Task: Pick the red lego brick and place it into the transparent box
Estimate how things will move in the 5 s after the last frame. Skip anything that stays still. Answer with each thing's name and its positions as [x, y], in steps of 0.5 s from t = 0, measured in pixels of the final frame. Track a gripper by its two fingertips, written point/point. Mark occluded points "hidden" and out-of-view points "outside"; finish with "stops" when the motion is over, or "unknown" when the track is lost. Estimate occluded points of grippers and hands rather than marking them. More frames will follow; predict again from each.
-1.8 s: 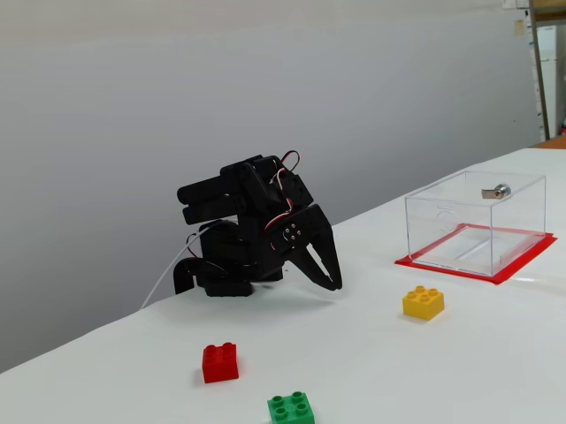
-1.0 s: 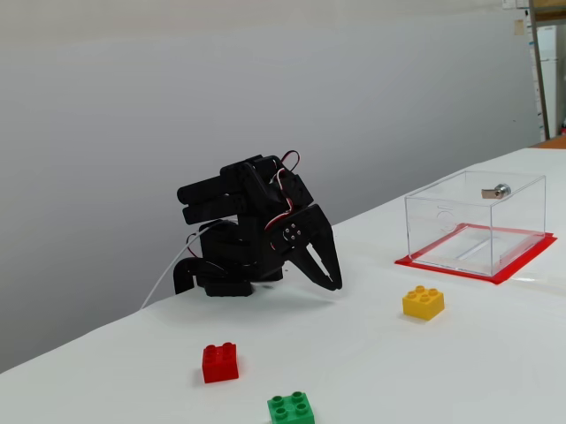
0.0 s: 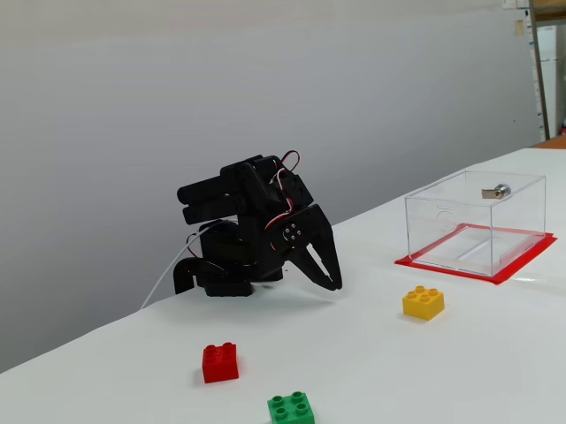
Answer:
gripper: [334, 291]/[334, 291] [334, 291]/[334, 291] [342, 282]/[342, 282] [333, 258]/[333, 258] [307, 259]/[307, 259] [258, 276]/[258, 276] [233, 312]/[233, 312] [233, 319]/[216, 321] [234, 334]/[187, 338] [235, 346]/[188, 350] [238, 354]/[191, 359]

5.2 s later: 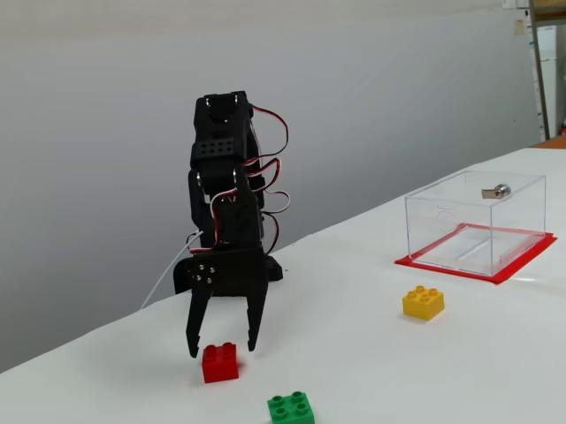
red lego brick: [220, 363] [220, 363] [220, 363] [220, 363] [221, 363] [223, 363] [231, 343] [252, 295] [307, 224] [369, 159] [401, 138]
gripper: [244, 355]/[197, 360] [244, 361]/[196, 366] [241, 363]/[194, 368] [242, 363]/[195, 368] [242, 363]/[195, 368] [239, 364]/[210, 367] [234, 355]/[204, 357] [258, 313]/[228, 317] [319, 247]/[291, 256] [384, 175]/[364, 185] [416, 146]/[409, 155]

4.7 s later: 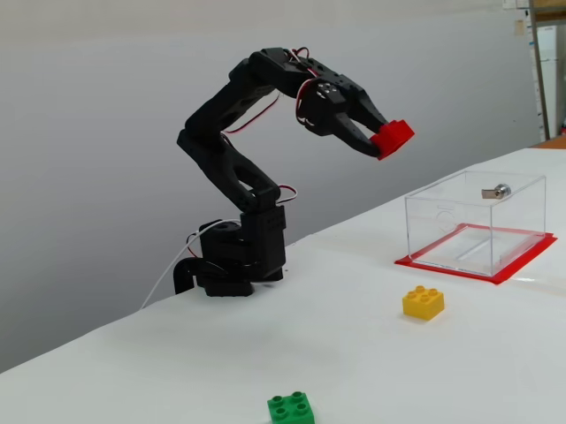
red lego brick: [391, 140] [409, 136] [426, 133] [442, 137] [453, 151] [465, 166] [490, 226] [496, 245] stops
gripper: [402, 162]/[387, 171] [416, 140]/[415, 147] [409, 143]/[415, 149] [426, 153]/[432, 159] [441, 162]/[449, 168] [445, 163]/[453, 169] [444, 162]/[462, 174] [445, 163]/[452, 168] [443, 145]/[443, 145] [436, 117]/[436, 117] [403, 110]/[403, 110]

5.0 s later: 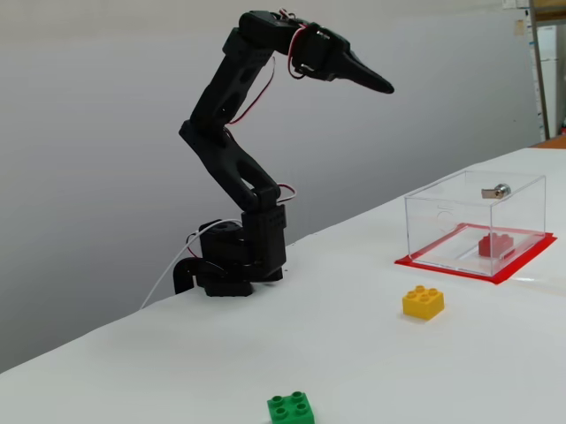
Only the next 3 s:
gripper: [403, 110]/[403, 110] [361, 158]/[361, 158] [347, 213]/[347, 213] [344, 265]/[344, 265] [338, 289]/[338, 289] [322, 293]/[322, 293] [322, 293]/[322, 293]

